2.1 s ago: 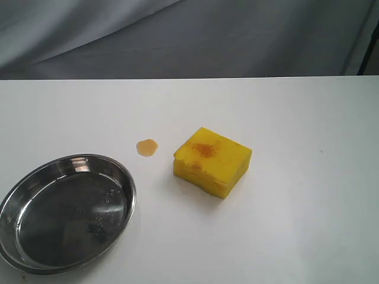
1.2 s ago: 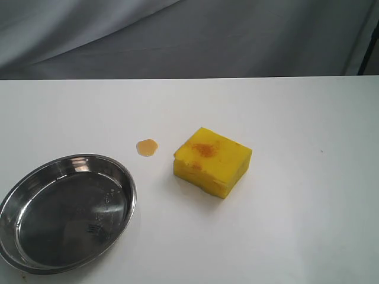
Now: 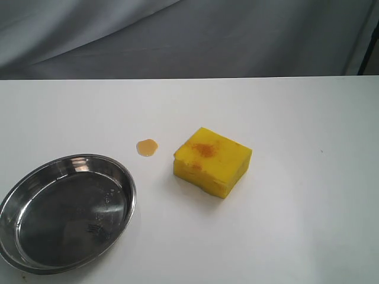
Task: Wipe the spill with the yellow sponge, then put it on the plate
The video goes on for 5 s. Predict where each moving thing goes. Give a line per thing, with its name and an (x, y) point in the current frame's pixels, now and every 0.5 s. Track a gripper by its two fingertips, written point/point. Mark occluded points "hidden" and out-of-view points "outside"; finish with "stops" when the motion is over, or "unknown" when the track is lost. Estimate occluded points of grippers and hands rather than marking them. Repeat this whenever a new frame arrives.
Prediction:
robot's right gripper: outside outside outside (296, 128)/(296, 128) (243, 144)/(257, 136) (229, 162)/(254, 148) (227, 170)/(251, 156) (226, 164)/(248, 159) (222, 166)/(251, 161) (219, 169)/(248, 167) (219, 174)/(242, 175)

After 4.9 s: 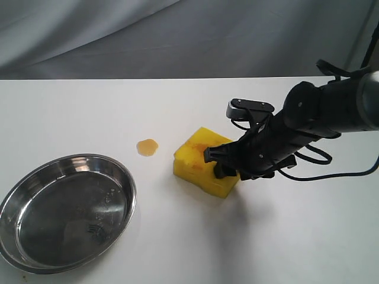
yellow sponge: (211, 162) (210, 163) (211, 163) (206, 137) (165, 115) (150, 120) (155, 136) (171, 152) (147, 136) (149, 125) (135, 130)
robot's right gripper: (218, 174)/(243, 175) (228, 174)/(237, 174) (232, 174)/(235, 174) (226, 148)/(229, 147) (185, 123)/(187, 123) (169, 126)/(170, 126) (173, 140)/(174, 140) (192, 159)/(193, 158) (160, 137)/(161, 137) (171, 137)/(172, 137) (164, 134)/(165, 133)

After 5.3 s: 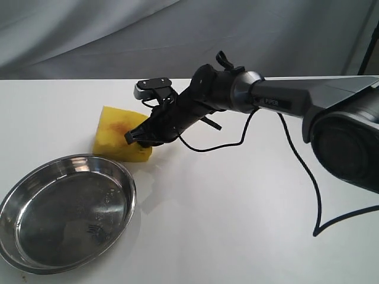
yellow sponge: (123, 134) (131, 125) (145, 100) (160, 91) (170, 115) (171, 134) (175, 129) (179, 125) (160, 145) (151, 144) (163, 137)
round steel plate: (67, 214) (67, 214) (67, 214) (67, 214) (67, 214) (67, 214) (67, 214) (66, 214) (59, 217) (48, 220) (44, 221)
robot's right gripper: (142, 143)/(144, 143) (150, 135)/(152, 135) (177, 125)/(178, 125) (173, 85)/(174, 85) (189, 127)/(190, 127) (181, 157)/(182, 157) (191, 132)/(193, 132) (193, 86)/(194, 85) (192, 161)/(193, 161) (156, 135)/(157, 134) (189, 152)/(190, 152)

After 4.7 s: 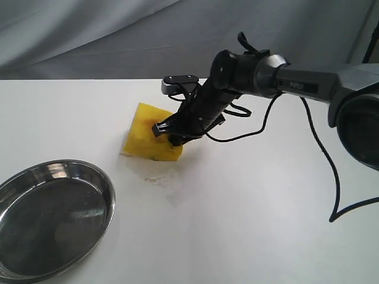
yellow sponge: (153, 133) (170, 140) (185, 146) (179, 150) (179, 150) (179, 150) (188, 150) (169, 150) (150, 149) (151, 142) (187, 125)
robot's right gripper: (174, 146)/(175, 145) (190, 152)/(191, 151) (206, 150)/(207, 149) (193, 153)/(213, 144) (186, 127)/(208, 118) (136, 151)/(159, 125) (157, 163)/(176, 139) (168, 155)/(169, 153) (123, 143)/(125, 141) (132, 140)/(133, 138) (180, 120)/(182, 119)

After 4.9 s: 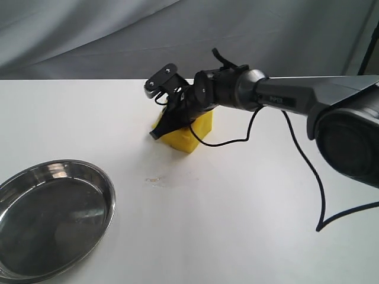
yellow sponge: (184, 126) (200, 123) (166, 154) (162, 167) (206, 152) (218, 148) (176, 170) (164, 165) (208, 140) (202, 145) (182, 167)
robot's right gripper: (170, 122)/(171, 121) (183, 128)/(184, 127) (140, 173)/(141, 172) (127, 191)/(129, 190) (188, 155)/(190, 154) (203, 150)/(204, 150) (154, 186)/(155, 185) (142, 184)/(143, 183) (193, 136)/(195, 136) (188, 147)/(189, 147) (161, 177)/(162, 177)

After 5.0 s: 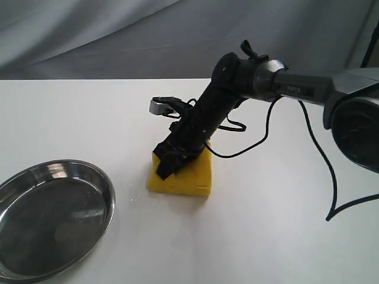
yellow sponge: (181, 168) (177, 97) (187, 114) (179, 151) (181, 171) (176, 178) (167, 156) (104, 161) (45, 183) (30, 219) (30, 218)
robot's right gripper: (161, 176)/(162, 175) (158, 84)/(160, 83) (170, 106)/(171, 106) (161, 160)/(163, 160) (160, 178)/(161, 178) (156, 195)/(158, 195) (145, 145)/(146, 145) (64, 153)/(66, 152) (8, 176)/(14, 172) (17, 212)/(48, 179) (63, 172)/(71, 164)

